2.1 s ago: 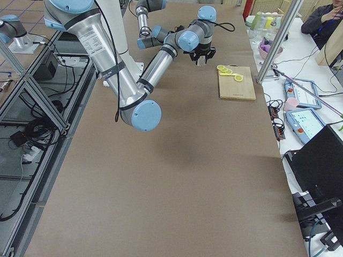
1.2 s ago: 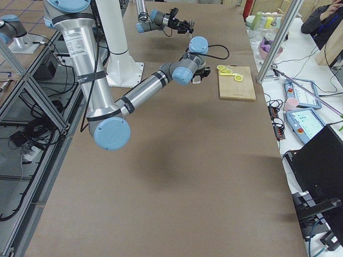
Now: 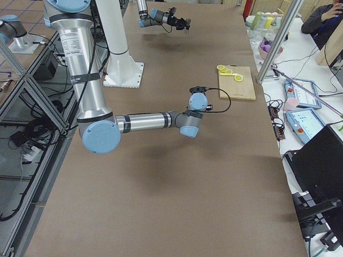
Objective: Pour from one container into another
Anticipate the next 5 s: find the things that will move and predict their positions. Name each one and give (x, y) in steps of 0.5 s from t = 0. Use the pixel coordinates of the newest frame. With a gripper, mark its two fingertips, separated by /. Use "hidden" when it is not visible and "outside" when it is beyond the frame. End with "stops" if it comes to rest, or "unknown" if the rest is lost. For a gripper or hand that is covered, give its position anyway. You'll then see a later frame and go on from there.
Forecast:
steel jigger: (188, 26) (188, 27) (188, 28) (187, 28) (186, 29) (184, 30) (183, 31) stops
robot's left gripper: (189, 28)/(189, 29) (190, 29)/(189, 31) (190, 30)/(190, 31) (189, 30)/(188, 31) (186, 30)/(186, 32) (186, 31)/(186, 32) (185, 32)/(185, 33) (184, 33)/(184, 34) (184, 33)/(184, 34) (184, 33)/(184, 35) (182, 31)/(182, 36)
robot's right gripper: (196, 111)/(204, 110) (198, 115)/(206, 115) (196, 119)/(204, 119) (193, 123)/(201, 124) (193, 123)/(201, 124) (192, 123)/(200, 124) (192, 122)/(199, 124) (188, 121)/(202, 123) (188, 121)/(201, 123) (189, 122)/(202, 124) (193, 122)/(207, 125)

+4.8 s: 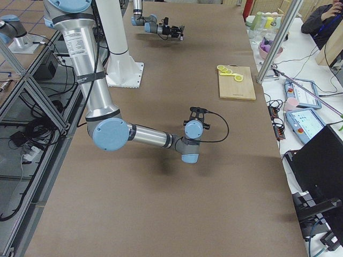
robot's left gripper: (183, 32)/(183, 36) (179, 30)/(178, 35) (173, 26)/(171, 32) (175, 20)/(172, 25) (178, 16)/(176, 21) (179, 17)/(179, 21) (178, 18)/(177, 24) (179, 18)/(177, 23) (183, 21)/(182, 24) (181, 20)/(181, 23) (182, 15)/(181, 19)
robot's right gripper: (191, 122)/(205, 125) (197, 118)/(212, 121) (211, 109)/(225, 116) (227, 111)/(240, 123) (235, 127)/(243, 143) (230, 146)/(232, 162) (218, 151)/(216, 167) (209, 155)/(203, 172) (207, 158)/(200, 176) stops

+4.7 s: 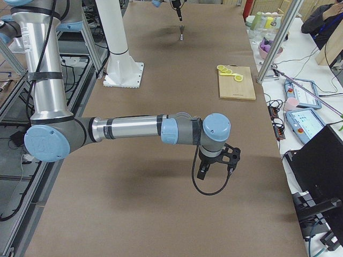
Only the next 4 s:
robot's left gripper: (180, 19)/(181, 22) (184, 10)/(182, 14) outside/(185, 2) outside outside stops
robot's right gripper: (209, 158)/(202, 176) (205, 160)/(198, 178) (202, 162)/(194, 180) (195, 159)/(185, 178) (192, 158)/(183, 177) (192, 160)/(182, 178) (190, 161)/(180, 179) stops

